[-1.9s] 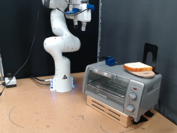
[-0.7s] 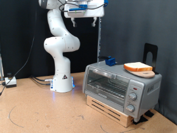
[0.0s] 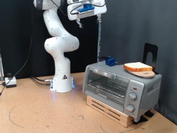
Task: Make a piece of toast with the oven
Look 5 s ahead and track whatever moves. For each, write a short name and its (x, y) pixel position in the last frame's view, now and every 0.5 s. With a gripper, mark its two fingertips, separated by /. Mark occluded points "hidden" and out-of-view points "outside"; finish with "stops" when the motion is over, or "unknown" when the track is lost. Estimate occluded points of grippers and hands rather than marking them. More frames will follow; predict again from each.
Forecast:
gripper: (83, 27)/(97, 24) (85, 29)/(97, 24) (87, 36)/(99, 29) (87, 38)/(98, 31) (84, 43)/(95, 35) (85, 44)/(95, 35) (81, 56)/(91, 47) (83, 56)/(91, 46) (83, 64)/(91, 53) (83, 73)/(92, 63) (87, 77)/(96, 67)

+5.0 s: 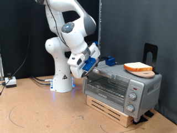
glass oven door with gray handle: (106, 87) (106, 87) (105, 88) (103, 89) (101, 91) (99, 93) (99, 94) (98, 95) (98, 96) (96, 99) (95, 101)
gripper: (87, 77)/(96, 67) (89, 79)/(97, 69) (84, 81)/(94, 71) (78, 84)/(89, 74) (74, 87)/(85, 78) (69, 90)/(81, 82) (68, 92)/(81, 84) (68, 95)/(81, 88) (69, 97)/(82, 89) (65, 101)/(79, 94) (65, 107)/(79, 99)

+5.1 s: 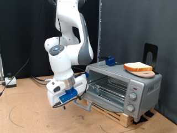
glass oven door with gray handle: (95, 102) (94, 104) (93, 107) (92, 111) stops
gripper: (65, 108)/(79, 100) (65, 112)/(79, 105) (64, 118)/(79, 110) (61, 120)/(76, 113) (56, 116)/(71, 108) (56, 109)/(70, 100) (70, 95)/(79, 82) (73, 83)/(83, 71) (82, 75)/(88, 61) (91, 62)/(89, 50) (95, 54)/(89, 47)

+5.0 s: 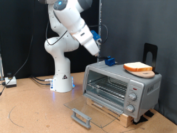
gripper: (95, 54)/(89, 47) (97, 40)/(88, 36) (101, 35)/(92, 33) (111, 30)/(102, 30) (112, 35)/(103, 34) (108, 43)/(99, 40) (108, 46)/(100, 44) (109, 54)/(102, 50) (110, 60)/(102, 56) (112, 62)/(104, 58) (113, 62)/(105, 58)

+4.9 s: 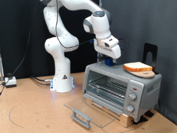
black-handled fork with blue grip block: (110, 61) (110, 61) (110, 61) (110, 61) (110, 61) (109, 56) (110, 53) (103, 53) (90, 53) (86, 56) (86, 61)
gripper: (113, 62)/(104, 58) (113, 62)/(105, 58) (114, 63)/(105, 60) (114, 63)/(106, 60) (112, 63)/(108, 61) (112, 58)/(107, 56) (111, 54)/(107, 53) (104, 55)/(102, 54) (89, 56)/(88, 54) (81, 56)/(80, 54) (80, 64)/(79, 61)

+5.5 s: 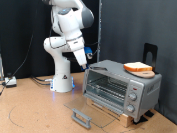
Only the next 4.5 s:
black-handled fork with blue grip block: (85, 65) (94, 67) (101, 66) (105, 64) (104, 65) (104, 65) (106, 65) (107, 64) (108, 63) (109, 63)
gripper: (84, 67)/(83, 65) (92, 70)/(91, 67) (100, 68)/(99, 65) (104, 66)/(102, 64) (104, 67)/(102, 65) (103, 67)/(101, 65) (105, 68)/(103, 65) (106, 68)/(104, 65) (107, 65)/(105, 63) (108, 65)/(106, 63)

